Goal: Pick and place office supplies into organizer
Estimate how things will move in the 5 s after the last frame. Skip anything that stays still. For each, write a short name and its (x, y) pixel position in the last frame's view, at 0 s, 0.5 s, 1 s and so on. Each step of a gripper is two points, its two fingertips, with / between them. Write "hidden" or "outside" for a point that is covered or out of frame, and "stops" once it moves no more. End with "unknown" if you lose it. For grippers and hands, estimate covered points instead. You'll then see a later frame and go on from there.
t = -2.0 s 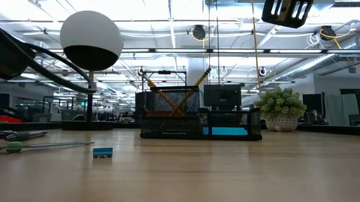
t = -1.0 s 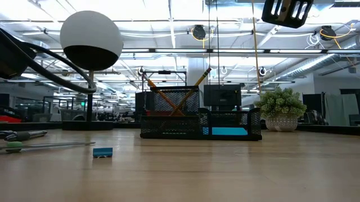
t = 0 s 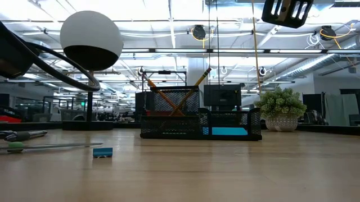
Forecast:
green-handled scissors: (22, 148) (22, 147) (20, 146) (20, 145) (22, 143) (26, 139) (43, 103) (92, 43) (130, 4) hidden hidden
robot's left gripper: outside outside outside outside outside outside outside (78, 49)/(80, 47) outside outside outside

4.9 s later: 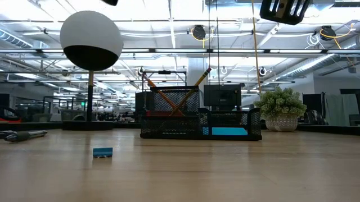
green-handled scissors: hidden hidden hidden (193, 3) (192, 7) (189, 11) (183, 16) (175, 19) (170, 18) (171, 22) (178, 37)
robot's left gripper: outside outside outside outside outside outside outside outside outside outside (171, 15)/(172, 15)

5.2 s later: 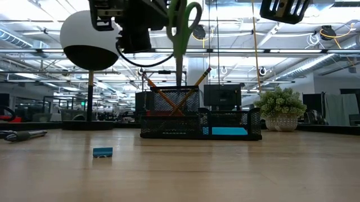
green-handled scissors: (181, 44) (178, 48) (175, 52) (176, 57) (180, 63) (177, 67) (179, 70) (185, 69) (184, 70) stops
robot's left gripper: (170, 22)/(172, 22) (166, 30)/(167, 30) (158, 36)/(159, 36) (159, 39)/(162, 39) (162, 46)/(165, 45) (157, 54)/(160, 53) (160, 56)/(165, 54) (167, 54)/(173, 52) (176, 54)/(180, 51) (177, 18)/(179, 11) outside

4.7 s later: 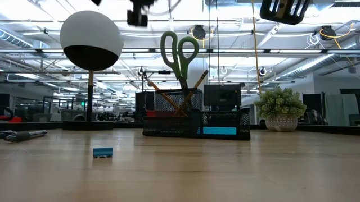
green-handled scissors: (182, 71) (182, 71) (183, 70) (183, 70) (184, 70) (186, 69) stops
robot's left gripper: outside outside (165, 22)/(163, 17) (174, 55)/(174, 54) (178, 52)/(179, 51) (183, 46)/(183, 44) (187, 45)/(188, 42) (175, 58)/(176, 56) (137, 81)/(135, 79) (128, 41)/(126, 35) outside

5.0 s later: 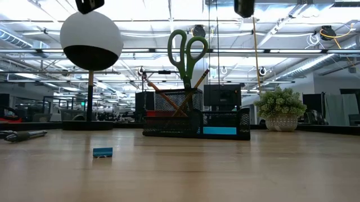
green-handled scissors: (187, 70) (187, 70) (187, 70) (186, 70) (185, 70) (184, 68) (182, 66) stops
robot's left gripper: outside outside outside (129, 8)/(129, 2) stops
robot's right gripper: outside outside/(195, 4) (196, 29)/(197, 33) (203, 51)/(202, 52) (193, 56)/(194, 57) (191, 55)/(191, 55) (187, 55)/(188, 56) (186, 53)/(187, 54) (183, 47)/(184, 48) (184, 47)/(185, 48) (186, 53)/(186, 53)

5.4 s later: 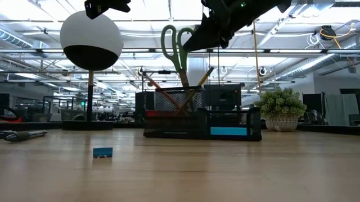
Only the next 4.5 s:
green-handled scissors: (181, 65) (179, 64) (179, 63) (177, 62) (178, 62) (178, 63) (178, 63) (177, 61) stops
black mesh desk organizer: (199, 118) (196, 118) (195, 118) (195, 117) (195, 117) (193, 118) (192, 118) stops
robot's left gripper: (130, 10)/(131, 4) (131, 11)/(131, 4) (132, 13)/(133, 7) (151, 49)/(152, 46) (155, 54)/(158, 51) (157, 62)/(160, 56) (157, 71)/(161, 66) (157, 75)/(160, 71) (159, 85)/(162, 81) (164, 74)/(167, 69)
robot's right gripper: (186, 48)/(187, 49) (186, 47)/(186, 48) (183, 43)/(184, 44) (183, 43)/(184, 44) (183, 44)/(184, 45) (183, 44)/(184, 45) (183, 44)/(184, 45) (183, 43)/(183, 44) (181, 39)/(182, 41) (182, 39)/(183, 40)

